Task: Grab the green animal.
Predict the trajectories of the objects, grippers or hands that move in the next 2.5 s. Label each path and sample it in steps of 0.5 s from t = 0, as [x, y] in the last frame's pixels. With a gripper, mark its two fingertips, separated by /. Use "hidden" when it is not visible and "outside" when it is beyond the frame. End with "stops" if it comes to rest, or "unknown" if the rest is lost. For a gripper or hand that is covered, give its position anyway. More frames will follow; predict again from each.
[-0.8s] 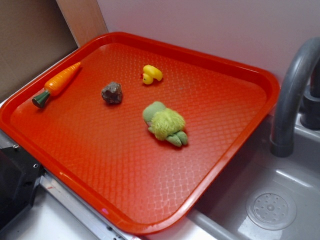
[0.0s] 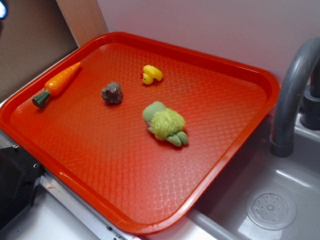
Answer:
green plush turtle: [165, 124] [165, 124] [164, 122] [161, 117] [159, 113] [157, 109]
robot's right gripper: [10, 10]/[7, 28] [112, 26]/[99, 57] [164, 74]/[134, 103] [185, 107]/[153, 130] [197, 126]/[168, 148] [155, 76]/[138, 95]

